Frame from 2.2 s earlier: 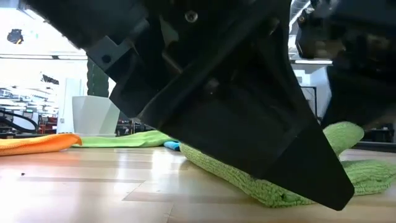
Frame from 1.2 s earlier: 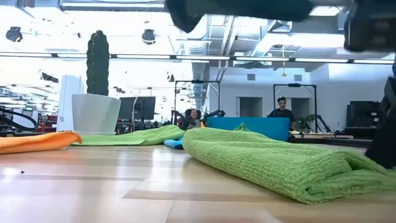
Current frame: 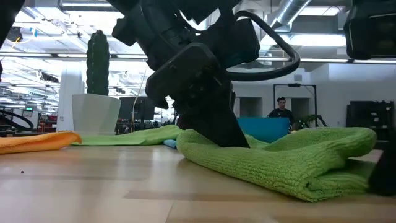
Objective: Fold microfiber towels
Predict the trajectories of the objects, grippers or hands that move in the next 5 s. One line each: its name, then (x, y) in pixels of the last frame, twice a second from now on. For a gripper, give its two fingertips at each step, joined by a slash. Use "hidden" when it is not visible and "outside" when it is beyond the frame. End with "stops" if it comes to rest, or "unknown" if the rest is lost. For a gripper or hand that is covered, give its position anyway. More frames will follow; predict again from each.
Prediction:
folded green microfiber towel: (278, 163) (278, 163) (278, 163) (280, 163) (281, 162) (272, 157) (219, 135) (238, 115) (242, 111) (246, 107) (253, 82)
robot's left gripper: (249, 156)/(249, 160) (245, 40)/(247, 31) outside outside outside outside outside outside outside outside outside
robot's right gripper: (389, 199)/(389, 200) outside outside (195, 72)/(194, 88) (223, 159)/(213, 157) (233, 175)/(232, 174) (217, 112)/(217, 112) (237, 88)/(237, 89) (249, 99)/(249, 99) (250, 97)/(250, 97) (249, 43)/(249, 44)

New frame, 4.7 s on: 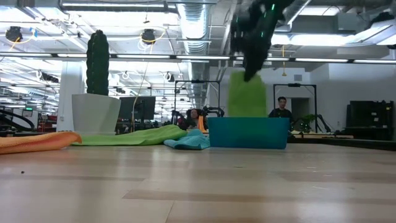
folded green microfiber towel: (247, 105) (257, 66) (261, 115) (257, 109) (254, 117) (251, 124) (249, 130) hidden hidden hidden hidden
robot's left gripper: outside outside outside outside outside outside outside outside (89, 20)/(88, 13) (88, 33)/(85, 25) (89, 45)/(85, 40)
robot's right gripper: (246, 82)/(245, 82) (254, 38)/(254, 39) (253, 90)/(253, 91) (249, 100)/(248, 100) (250, 105)/(250, 105) (249, 116)/(249, 117) (247, 122)/(247, 122) (247, 119)/(250, 119) (229, 62)/(231, 69) outside/(230, 15) outside

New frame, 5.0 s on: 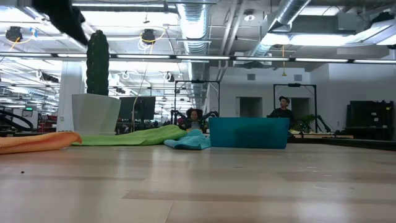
green microfiber towel with tag: (132, 138) (132, 138) (132, 138) (132, 138) (132, 138) (132, 138) (132, 138) (132, 138) (126, 132) (100, 126) (69, 131)
robot's left gripper: (89, 45)/(85, 40) (98, 90)/(98, 86) (84, 131)/(88, 132) (67, 138)/(70, 139) (66, 139)/(69, 141) (82, 129)/(81, 131) (76, 137)/(74, 141) (71, 149)/(69, 151) (85, 118)/(85, 118) (49, 93)/(49, 93) outside
robot's right gripper: outside outside outside/(220, 4) outside/(223, 7) outside/(223, 6) outside/(223, 6) outside/(222, 8) outside/(223, 8) (208, 25)/(208, 32) (172, 45)/(171, 51) (151, 55)/(151, 62)

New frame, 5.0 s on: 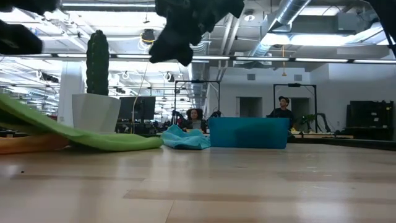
green microfiber towel with tag: (69, 131) (67, 135) (67, 135) (69, 130) (81, 119) (109, 84) (130, 71) (154, 60) (183, 50) (188, 48) (194, 46)
robot's left gripper: outside outside outside outside outside outside (4, 63)/(4, 63) (109, 2)/(109, 2) outside outside outside
robot's right gripper: (151, 55)/(151, 62) (120, 105)/(122, 108) (105, 141)/(109, 143) (116, 147)/(118, 148) (120, 118)/(121, 119) (147, 36)/(146, 38) outside outside outside outside outside

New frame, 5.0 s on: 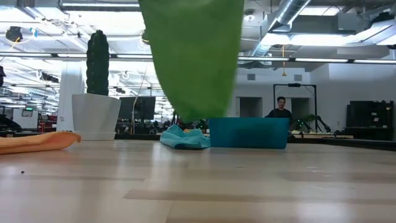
green microfiber towel with tag: (194, 46) (164, 62) (194, 40) (197, 20) (194, 28) (187, 48) (197, 64) (192, 45) (181, 69) (187, 80) (192, 90)
robot's left gripper: outside outside outside outside outside (92, 23)/(92, 23) (139, 9)/(139, 9) outside (83, 17)/(83, 17) outside outside

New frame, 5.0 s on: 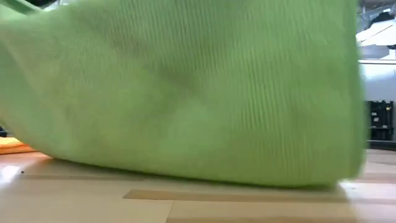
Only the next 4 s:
green microfiber towel with tag: (192, 90) (195, 118) (199, 139) (201, 138) (197, 144) (204, 143) (201, 149) (201, 152) (201, 155)
robot's left gripper: outside (71, 69)/(70, 69) (110, 82)/(110, 82) (122, 84)/(122, 84) (130, 101)/(130, 101) (142, 100)/(142, 100) (147, 103)/(147, 103) (151, 101)/(151, 101) (153, 101)/(150, 99)
robot's right gripper: outside (315, 67)/(315, 68) (287, 83)/(287, 83) (294, 106)/(294, 106) (297, 117)/(297, 118) (294, 110)/(295, 111) (279, 113)/(281, 114) (288, 117)/(290, 118) (278, 116)/(285, 117)

